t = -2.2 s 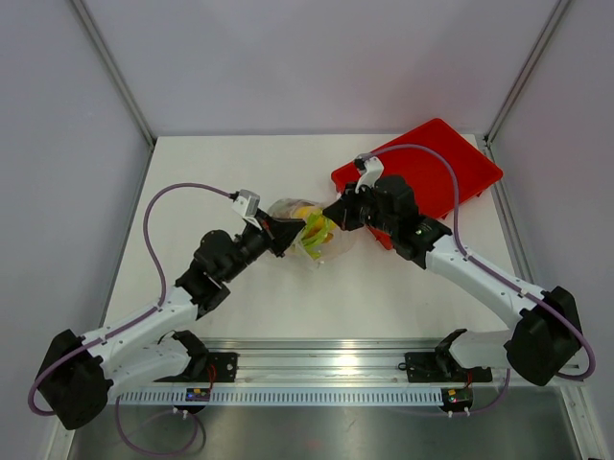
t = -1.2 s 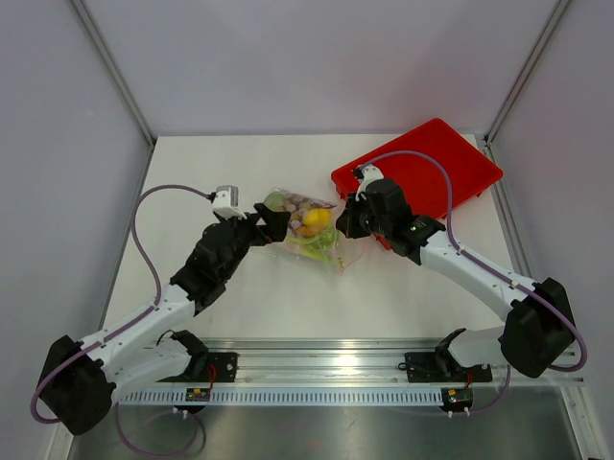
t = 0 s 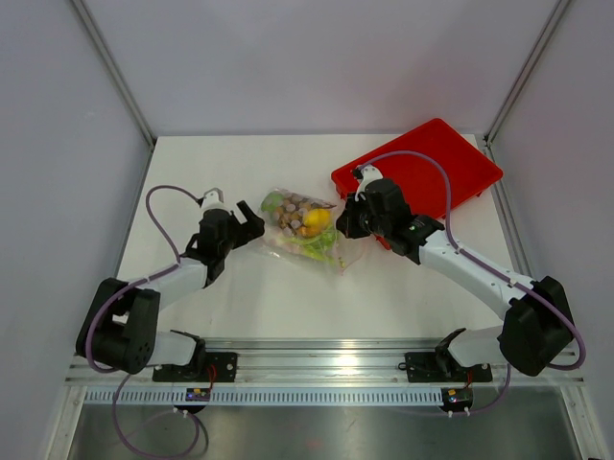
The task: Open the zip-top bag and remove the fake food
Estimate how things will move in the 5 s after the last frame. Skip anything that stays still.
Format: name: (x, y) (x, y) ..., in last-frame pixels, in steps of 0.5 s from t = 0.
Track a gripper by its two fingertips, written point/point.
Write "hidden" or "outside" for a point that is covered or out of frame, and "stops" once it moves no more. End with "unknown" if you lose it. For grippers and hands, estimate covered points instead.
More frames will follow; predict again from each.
clear zip-top bag: (306, 231) (306, 231) (304, 230) (297, 220) (292, 216) (287, 216) (283, 217) (288, 219) (293, 221) stops
celery stalk: (306, 245) (306, 245) (304, 246) (302, 237) (307, 234) (322, 232) (336, 231) (340, 239) (342, 244) (346, 250) (346, 250)
orange ginger root: (310, 229) (310, 229) (309, 232) (306, 222) (309, 221) (318, 219) (328, 218) (331, 223) (332, 228) stops
yellow lemon: (317, 218) (317, 218) (315, 221) (311, 211) (305, 207) (302, 209) (300, 212) (300, 214) (301, 215) stops
bunch of brown longans: (292, 214) (292, 214) (290, 213) (282, 209) (275, 206) (272, 209) (271, 212) (271, 211) (273, 211) stops
round green fruit: (272, 202) (272, 202) (271, 201) (260, 200) (251, 200) (246, 202) (242, 204) (244, 204) (247, 203) stops
robot's left gripper: (236, 232)/(262, 220) (247, 227)/(263, 220) (257, 219)/(257, 219) (246, 219)/(246, 219) (236, 221)/(236, 221) (229, 225)/(229, 225) (227, 226)/(227, 226) (213, 232)/(228, 216) (240, 219)/(261, 209) stops
robot's right gripper: (337, 224)/(337, 224) (335, 225)/(335, 225) (333, 228)/(333, 228) (340, 222)/(340, 222) (353, 215)/(353, 215) (360, 208)/(360, 208) (371, 205)/(371, 205) (364, 210)/(364, 210) (356, 211)/(373, 212) (355, 206)/(376, 221) (349, 226)/(366, 244)

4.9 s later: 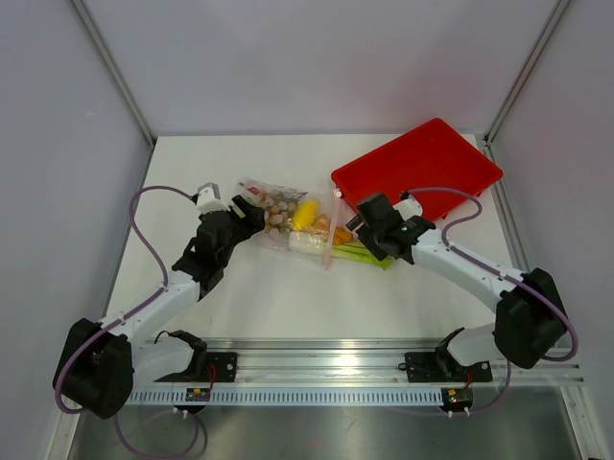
orange ginger root: (333, 231) (333, 231) (333, 231) (332, 231) (330, 231) (327, 230) (325, 229) (330, 228) (339, 222) (350, 217) (363, 211)
robot's right gripper: (351, 226)/(369, 245) (343, 224)/(356, 238) (344, 230)/(357, 242) (344, 226)/(357, 237) (341, 227)/(357, 240) (336, 227)/(350, 239) (340, 231)/(346, 237) (350, 226)/(354, 232) (363, 227)/(367, 232) (378, 219)/(383, 224) (387, 212)/(392, 217)

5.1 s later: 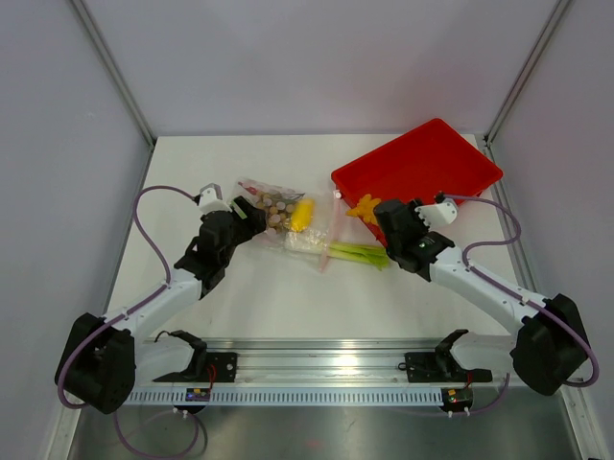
orange ginger root: (366, 210) (385, 200) (392, 207) (394, 211) (395, 213) (399, 212) (402, 211) stops
yellow-brown potato: hidden (389, 223) (389, 223) (390, 225) (393, 230) (396, 231) (398, 232) (398, 232) hidden hidden hidden
robot's right gripper: (394, 210)/(398, 216) (413, 202)/(416, 209) (420, 209)/(423, 215) (419, 214)/(422, 221) (417, 211)/(423, 224) (415, 206)/(424, 227) (413, 200)/(425, 229) (396, 204)/(411, 230) (363, 221)/(379, 245) (342, 235)/(359, 258) (339, 237)/(353, 261)

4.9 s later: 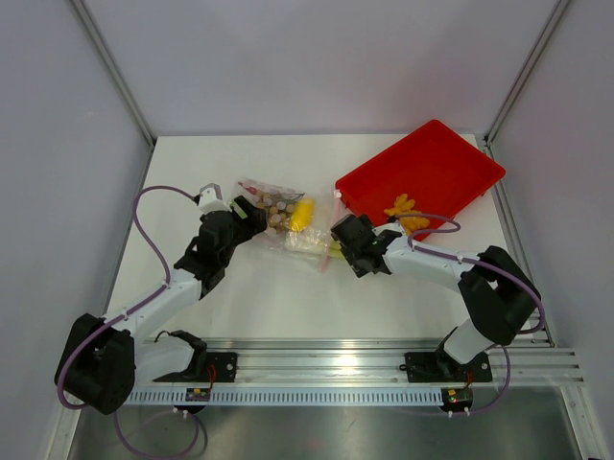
clear zip-top bag: (290, 222) (290, 222) (290, 222) (287, 225) (284, 228) (283, 231) (282, 232) (281, 233) (276, 234) (263, 234) (262, 234)
celery stalk: (343, 250) (343, 250) (343, 249) (339, 249) (333, 248) (330, 247) (329, 246) (328, 245) (328, 244) (328, 240) (344, 225)
yellow lemon: (302, 215) (302, 215) (302, 214) (300, 216) (298, 220) (296, 223) (296, 223) (296, 224) (292, 225) (279, 226) (278, 227)
bunch of brown longans: (275, 211) (275, 211) (275, 211) (273, 213) (271, 215) (268, 217) (267, 218) (266, 218) (262, 219) (248, 219) (247, 219)
round green fruit: (247, 205) (247, 205) (247, 205) (244, 207) (240, 209) (237, 212) (236, 213) (235, 214) (231, 214) (218, 213) (217, 214)
red chili pepper: (254, 191) (254, 191) (253, 192) (253, 193) (252, 195) (251, 196) (251, 196) (251, 197) (247, 197) (231, 198) (230, 198)
robot's left gripper: (241, 221)/(263, 210) (240, 221)/(263, 210) (240, 220)/(263, 209) (240, 220)/(263, 209) (236, 226)/(257, 213) (236, 242)/(251, 222) (238, 257)/(250, 235) (245, 246)/(251, 237) (239, 242)/(239, 242) (223, 243)/(223, 243) (222, 244)/(222, 244)
robot's right gripper: (338, 237)/(354, 261) (337, 238)/(352, 263) (346, 237)/(358, 258) (352, 248)/(353, 250) (344, 246)/(345, 248) (340, 241)/(341, 243) (339, 241)/(340, 242) (338, 240)/(340, 241) (338, 239)/(339, 241) (334, 235)/(335, 236) (342, 215)/(344, 215)

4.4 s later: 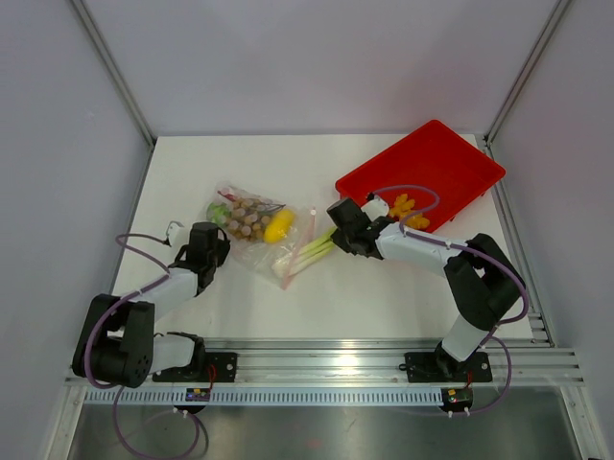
celery stalk: (325, 243) (341, 228) (357, 213) (374, 197) (393, 182) (411, 166) (409, 177) (409, 184) stops
robot's right gripper: (336, 238)/(338, 239) (338, 221)/(340, 222) (360, 199)/(362, 200) (387, 188)/(388, 189) (405, 162)/(406, 164) (422, 152)/(423, 153) (417, 165)/(418, 170) (420, 162)/(426, 179) (405, 167)/(413, 182) (352, 204)/(363, 213) (318, 226)/(331, 231)

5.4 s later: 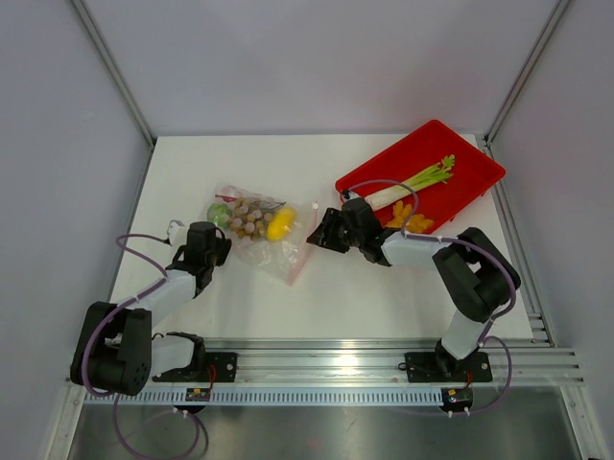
clear zip-top bag: (266, 233) (266, 233) (268, 229) (271, 227) (272, 226) (272, 226) (272, 225) stops
bunch of brown longans: (250, 218) (250, 218) (253, 218) (257, 219) (259, 219) (258, 220) (258, 220) (261, 222) (262, 223) stops
robot's left gripper: (228, 241)/(228, 241) (228, 241)/(228, 241) (233, 241)/(233, 241) (241, 241)/(242, 240) (231, 244)/(247, 222) (214, 232)/(237, 213) (216, 227)/(241, 211) (233, 215)/(258, 201) (238, 211)/(265, 199) (246, 216)/(272, 205) (254, 215)/(278, 205)
robot's right gripper: (308, 240)/(319, 243) (308, 243)/(317, 246) (301, 241)/(310, 243) (296, 239)/(307, 241) (296, 238)/(307, 241) (295, 237)/(308, 241) (293, 235)/(307, 239) (292, 230)/(306, 235) (287, 227)/(304, 233) stops

